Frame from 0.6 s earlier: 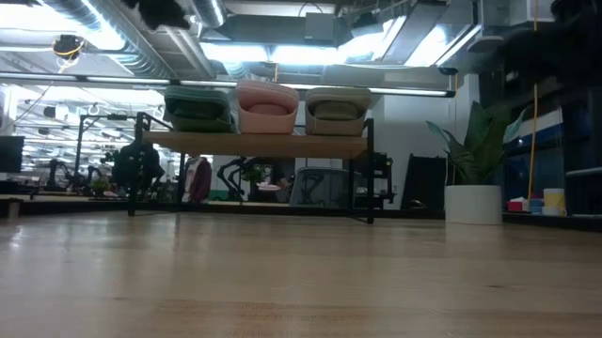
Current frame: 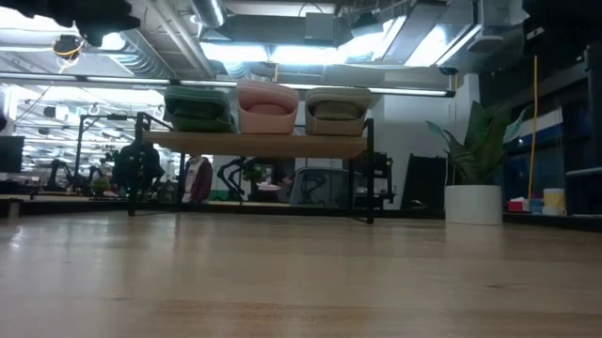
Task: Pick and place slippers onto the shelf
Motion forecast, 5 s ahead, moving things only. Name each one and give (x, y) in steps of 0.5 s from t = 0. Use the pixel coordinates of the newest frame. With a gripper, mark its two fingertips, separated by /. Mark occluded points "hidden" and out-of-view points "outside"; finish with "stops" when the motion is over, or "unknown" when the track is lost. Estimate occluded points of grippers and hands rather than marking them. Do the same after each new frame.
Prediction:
robot's left gripper: (143, 25)/(135, 13) (160, 66)/(151, 54) (162, 83)/(155, 73) (155, 84)/(141, 76) stops
robot's right gripper: outside/(528, 3) (517, 40)/(503, 49) (514, 58)/(500, 66) (529, 61)/(512, 68) (529, 62)/(512, 70) (529, 62)/(512, 71) (516, 60)/(502, 68) (493, 74)/(484, 81) stops

